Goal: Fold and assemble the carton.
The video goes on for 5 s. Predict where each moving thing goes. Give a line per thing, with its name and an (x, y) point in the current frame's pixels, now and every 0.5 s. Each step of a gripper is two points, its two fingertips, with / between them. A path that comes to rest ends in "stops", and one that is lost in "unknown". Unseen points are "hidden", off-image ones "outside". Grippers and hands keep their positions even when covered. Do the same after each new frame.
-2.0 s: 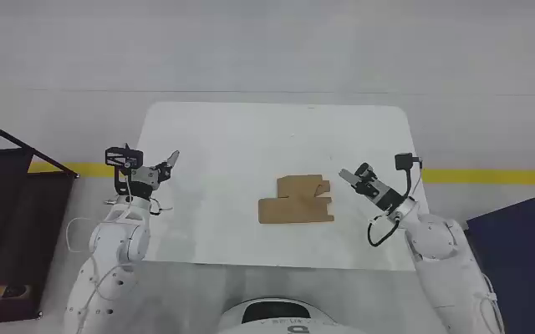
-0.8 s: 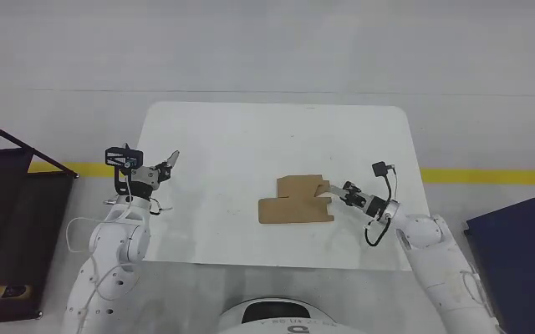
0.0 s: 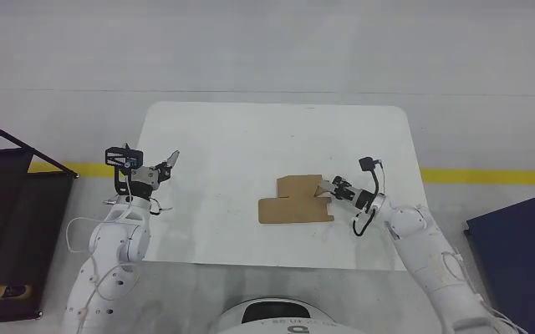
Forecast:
brown cardboard carton: (298, 201) (288, 204) (288, 204) (288, 204) (287, 204) (282, 204) (281, 203) (281, 203) (281, 203) (280, 204) (276, 208)
right gripper: (320, 183)/(334, 180) (313, 183)/(324, 180) (326, 177)/(339, 172) (315, 183)/(326, 179) (305, 182)/(316, 182) (301, 178)/(313, 182) (305, 175)/(326, 163) (305, 178)/(333, 156) (303, 184)/(325, 158) (299, 193)/(315, 163) (294, 204)/(304, 172)

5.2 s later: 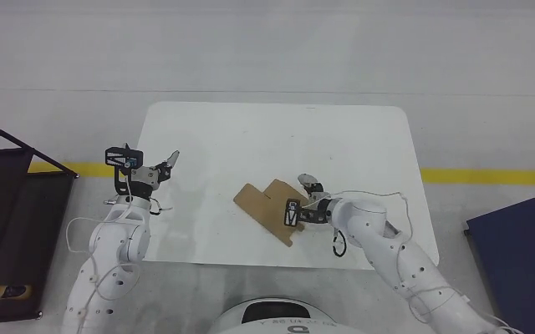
brown cardboard carton: (275, 210) (274, 210) (272, 205) (269, 198) (266, 194) (265, 190) (272, 179) (287, 165) (299, 151) (311, 137) (318, 128)
left gripper: (178, 151)/(126, 144) (178, 151)/(126, 144) (178, 151)/(126, 144) (178, 151)/(126, 144) (178, 151)/(126, 144) (178, 151)/(126, 144) (178, 151)/(126, 144) (185, 152)/(135, 144) (203, 153)/(157, 143) (221, 154)/(178, 143) (232, 154)/(191, 142)
right gripper: (292, 209)/(300, 175) (290, 212)/(295, 186) (286, 207)/(290, 189) (282, 200)/(284, 190) (278, 194)/(280, 188) (277, 188)/(279, 183) (287, 182)/(290, 178) (305, 176)/(307, 172) (310, 169)/(313, 165) (316, 161)/(319, 157) (319, 155)/(321, 152)

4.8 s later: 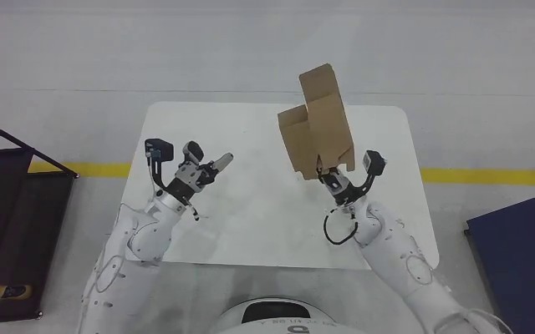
brown cardboard carton: (318, 129) (317, 126) (349, 106) (352, 107) (360, 105) (327, 119) (310, 122) (293, 125) (283, 139) (282, 153) (294, 135)
left gripper: (232, 154)/(191, 143) (232, 154)/(191, 140) (232, 154)/(191, 140) (232, 154)/(191, 140) (232, 154)/(191, 140) (232, 154)/(191, 140) (232, 154)/(191, 140) (232, 154)/(191, 140) (232, 154)/(191, 140) (233, 153)/(193, 141) (237, 152)/(206, 145)
right gripper: (319, 156)/(322, 153) (318, 154)/(320, 151) (343, 134)/(347, 132) (358, 132)/(359, 128) (364, 134)/(366, 130) (333, 152)/(336, 151) (316, 155)/(320, 152) (300, 158)/(304, 154) (295, 162)/(298, 157) (298, 163)/(300, 159) (303, 152)/(306, 149)

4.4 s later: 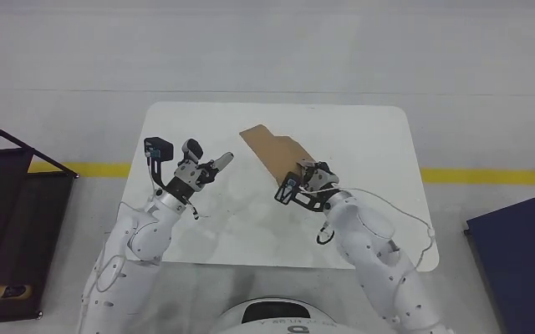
brown cardboard carton: (280, 156) (292, 138) (304, 120) (311, 105) (296, 111) (286, 116) (282, 117) (273, 111) (264, 109) (260, 110) (262, 115)
left gripper: (232, 154)/(191, 140) (236, 152)/(203, 144) (240, 151)/(216, 148) (249, 151)/(234, 153) (262, 148)/(252, 149) (264, 147)/(255, 145) (260, 146)/(254, 143) (256, 144)/(252, 141) (250, 140)/(246, 138) (245, 139)/(240, 138) (245, 145)/(240, 143)
right gripper: (297, 165)/(299, 161) (302, 155)/(305, 151) (308, 144)/(310, 141) (309, 134)/(312, 132) (296, 139)/(299, 138) (289, 144)/(291, 143) (286, 145)/(288, 143) (278, 147)/(282, 139) (275, 144)/(280, 135) (286, 137)/(285, 135) (314, 129)/(295, 135)

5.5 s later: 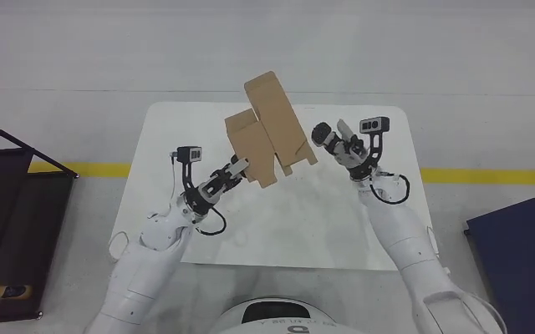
brown cardboard carton: (268, 133) (276, 153) (282, 156) (286, 143) (291, 129) (296, 116) (288, 109) (279, 112) (279, 118) (279, 120) (272, 141)
left gripper: (247, 160)/(242, 158) (251, 177)/(247, 172) (252, 177)/(250, 173) (245, 170)/(244, 170) (239, 162)/(238, 168) (232, 154)/(232, 165) (253, 153)/(264, 166) (262, 138)/(270, 151) (263, 139)/(267, 146) (266, 143)/(267, 148) (254, 159)/(255, 164)
right gripper: (340, 120)/(317, 127) (321, 128)/(301, 135) (304, 144)/(301, 145) (307, 138)/(305, 138) (309, 132)/(310, 130) (312, 125)/(314, 123) (305, 122)/(308, 119) (295, 126)/(298, 124) (295, 131)/(298, 128) (295, 134)/(298, 130) (301, 135)/(297, 138)

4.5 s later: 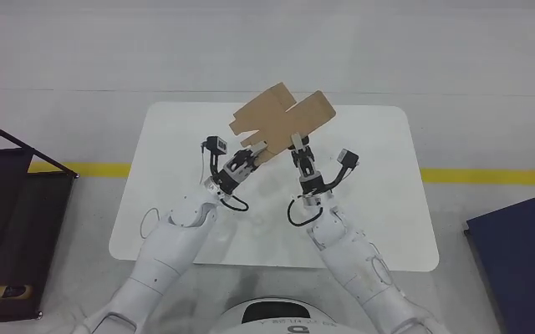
brown cardboard carton: (279, 120) (272, 141) (264, 161) (257, 181) (262, 187) (267, 191) (266, 190) (269, 188) (272, 186) (286, 169) (296, 160)
left gripper: (266, 143)/(267, 148) (254, 159)/(255, 164) (243, 175)/(242, 180) (232, 190)/(229, 196) (238, 195)/(235, 200) (244, 200)/(240, 205) (243, 200)/(239, 204) (243, 200)/(240, 206) (242, 200)/(241, 208) (208, 158)/(228, 177) (212, 158)/(219, 180)
right gripper: (295, 134)/(298, 130) (301, 135)/(297, 138) (307, 137)/(296, 146) (313, 139)/(295, 154) (303, 152)/(293, 160) (306, 149)/(292, 164) (298, 163)/(285, 173) (298, 164)/(289, 168) (298, 164)/(294, 163) (315, 155)/(313, 154) (324, 149)/(323, 149)

